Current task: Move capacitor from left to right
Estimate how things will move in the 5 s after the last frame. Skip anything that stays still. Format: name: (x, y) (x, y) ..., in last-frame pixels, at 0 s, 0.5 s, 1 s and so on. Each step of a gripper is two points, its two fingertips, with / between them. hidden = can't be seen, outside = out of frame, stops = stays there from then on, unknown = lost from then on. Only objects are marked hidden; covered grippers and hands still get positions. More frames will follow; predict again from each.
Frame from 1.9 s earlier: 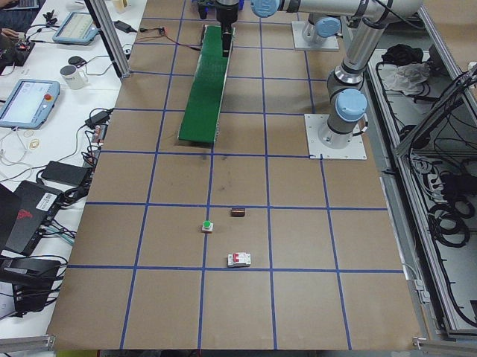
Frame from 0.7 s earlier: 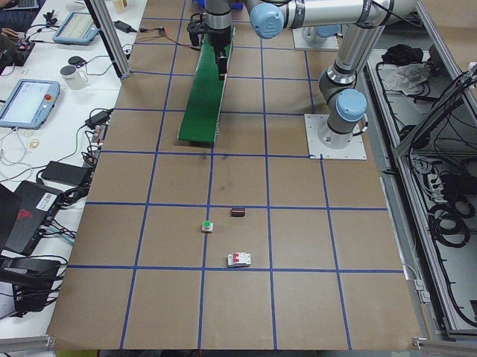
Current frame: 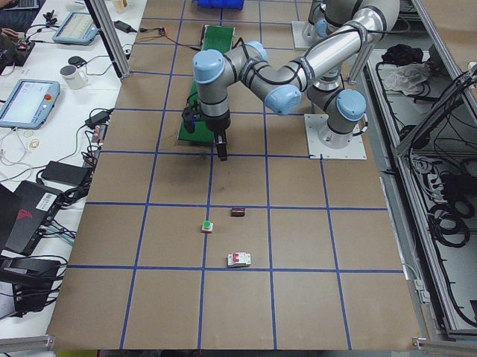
dark brown cylindrical capacitor: (238, 212) (238, 212) (238, 212) (238, 212) (238, 212) (238, 212) (237, 209) (236, 201) (230, 185) (215, 153) (201, 121)
robot's left gripper: (224, 160)/(222, 141) (226, 206)/(227, 184) (227, 213)/(230, 192) (231, 218)/(235, 198) (232, 219)/(235, 199) (234, 220)/(236, 200) (236, 218)/(237, 205) (236, 214)/(237, 207) (226, 187)/(228, 179) (198, 138)/(201, 132) (198, 119)/(200, 114)

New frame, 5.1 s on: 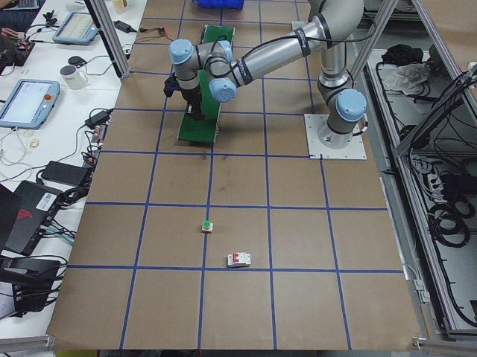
dark brown cylindrical capacitor: (199, 117) (198, 116) (198, 115) (198, 114) (199, 114) (199, 114) (201, 111) (203, 104) (204, 98) (205, 91) (207, 84)
robot's left gripper: (198, 120)/(200, 114) (195, 121)/(197, 116) (196, 117)/(198, 112) (197, 117)/(199, 112) (197, 117)/(199, 112) (198, 117)/(199, 111) (201, 115)/(202, 106) (205, 103)/(205, 89) (211, 80)/(212, 65) (224, 59)/(224, 44) (222, 52)/(222, 37)
robot's right gripper: outside outside outside outside outside outside outside (222, 12)/(222, 3) (218, 29)/(218, 23) stops

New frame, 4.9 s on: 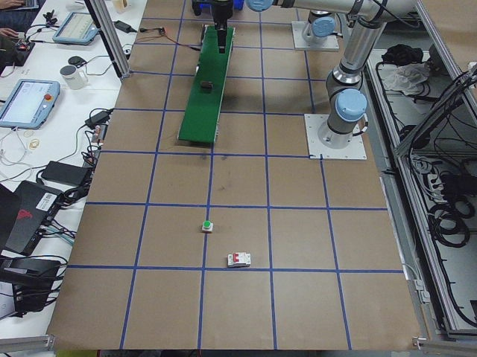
dark brown cylindrical capacitor: (206, 85) (208, 79) (209, 73) (211, 67) (212, 61) (213, 56) (214, 50) (215, 45) (216, 40) (217, 34) hidden
robot's left gripper: (223, 53)/(223, 38) (222, 48)/(222, 33) (223, 44)/(224, 28) stops

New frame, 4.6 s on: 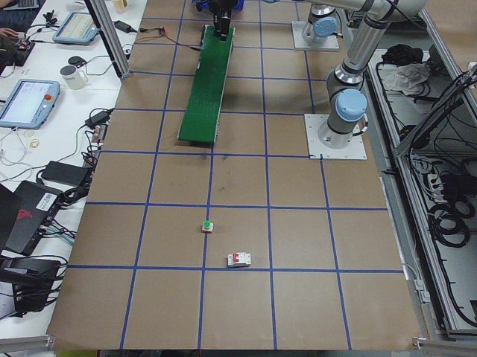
robot's right gripper: (220, 37)/(221, 33) (215, 25)/(215, 22) outside outside outside outside outside outside outside outside outside

